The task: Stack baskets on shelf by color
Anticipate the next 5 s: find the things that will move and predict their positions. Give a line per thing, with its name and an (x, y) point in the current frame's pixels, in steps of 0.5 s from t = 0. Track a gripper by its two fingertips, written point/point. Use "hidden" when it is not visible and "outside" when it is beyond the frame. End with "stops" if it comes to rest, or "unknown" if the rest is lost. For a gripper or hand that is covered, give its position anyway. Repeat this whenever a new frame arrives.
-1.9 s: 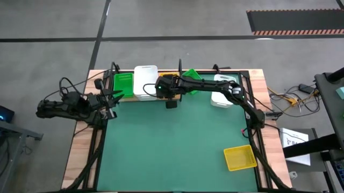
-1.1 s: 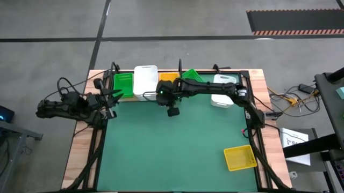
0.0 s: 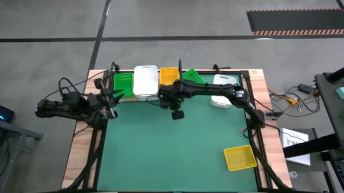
green basket: (192, 81) (192, 81) (192, 81) (192, 81) (192, 81) (192, 81) (192, 81) (192, 81) (192, 81) (193, 87) (196, 100)
robot's left gripper: (125, 91)/(126, 94) (138, 100)/(138, 101) (150, 111)/(150, 111) (146, 95)/(146, 95) (150, 95)/(150, 95) (161, 114)/(161, 114) (161, 114)/(161, 114) (158, 111)/(158, 111) stops
robot's right gripper: (171, 106)/(171, 106) (180, 128)/(180, 128) (184, 133)/(184, 133) (186, 129)/(186, 129) (187, 129)/(187, 129) (186, 129)/(186, 129) (187, 115)/(187, 115) (197, 94)/(197, 93) (197, 91)/(198, 86) (194, 93)/(195, 89) (193, 106)/(193, 106)

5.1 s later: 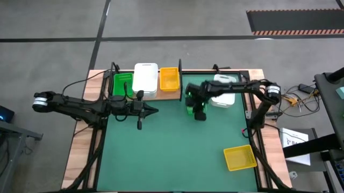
green basket: (196, 102) (175, 120) (175, 125) (176, 125) (178, 124) (178, 122) (176, 122) (148, 101) (135, 89) (128, 81) (122, 75)
robot's left gripper: (158, 110)/(158, 110) (158, 110)/(158, 110) (157, 119)/(157, 119) (175, 131)/(175, 131) (182, 135)/(182, 137) (185, 130)/(187, 136) (183, 133)/(183, 133) (149, 119)/(149, 119) (127, 96)/(127, 96) (126, 88)/(126, 88) (125, 87)/(125, 87)
robot's right gripper: (192, 112)/(192, 112) (175, 128)/(175, 128) (177, 130)/(176, 126) (186, 126)/(185, 122) (194, 124)/(193, 120) (196, 124)/(195, 119) (196, 124)/(195, 120) (196, 124)/(195, 120) stops

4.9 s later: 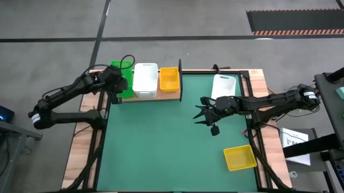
green basket: (122, 75) (123, 76) (124, 78) (124, 81) (123, 83) stops

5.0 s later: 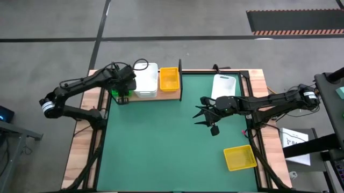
yellow basket: (240, 158) (240, 158) (240, 158) (240, 158) (240, 158) (234, 154) (198, 130) (169, 103) (169, 75) (168, 76) (169, 79)
robot's left gripper: (129, 89)/(129, 91) (148, 104)/(148, 106) (154, 122)/(155, 124) (154, 122)/(154, 124) (151, 113)/(152, 115) (145, 109)/(146, 111) (133, 99)/(134, 102) (131, 99)/(132, 101) (127, 96)/(128, 98) (123, 94)/(124, 96) (123, 94)/(124, 96)
robot's right gripper: (194, 123)/(193, 119) (193, 123)/(192, 118) (195, 143)/(193, 141) (223, 154)/(224, 152) (226, 168)/(231, 163) (226, 167)/(226, 166) (200, 161)/(200, 161) (173, 116)/(173, 116) (174, 86)/(174, 86) (172, 86)/(172, 86) (173, 89)/(173, 88)

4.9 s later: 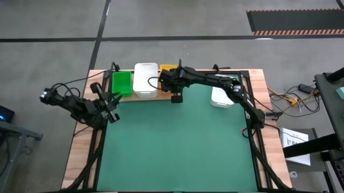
white basket: (224, 91) (224, 91) (224, 91) (224, 91) (224, 91) (213, 101) (194, 118) (177, 130) (175, 129) (175, 130) (172, 129)
robot's left gripper: (123, 94)/(124, 96) (123, 94)/(124, 96) (125, 96)/(126, 98) (127, 97)/(128, 99) (126, 97)/(127, 99) (126, 97)/(127, 99) (130, 100)/(131, 102) (132, 105)/(133, 107) (150, 126)/(150, 128) (161, 134)/(161, 138) (161, 137)/(158, 143)
robot's right gripper: (173, 88)/(173, 88) (174, 90)/(174, 86) (182, 104)/(182, 101) (203, 110)/(205, 105) (214, 106)/(216, 101) (205, 107)/(205, 107) (196, 132)/(196, 132) (194, 145)/(194, 144) (193, 138)/(192, 138) (199, 128)/(196, 126) (206, 133)/(205, 131)

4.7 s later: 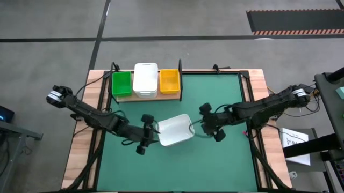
white basket: (175, 130) (170, 129) (165, 128) (156, 108) (143, 76) (143, 71) (143, 71) (143, 71) (142, 72) (141, 75) (143, 77)
robot's left gripper: (160, 135)/(159, 141) (164, 137)/(160, 143) (164, 148)/(164, 148) (157, 133)/(157, 133) (150, 90)/(150, 90) (148, 82)/(148, 82) (150, 83)/(150, 83) (150, 83)/(150, 83) (149, 84)/(149, 84) stops
robot's right gripper: (201, 127)/(200, 124) (207, 136)/(207, 134) (207, 140)/(206, 138) (202, 137)/(201, 135) stops

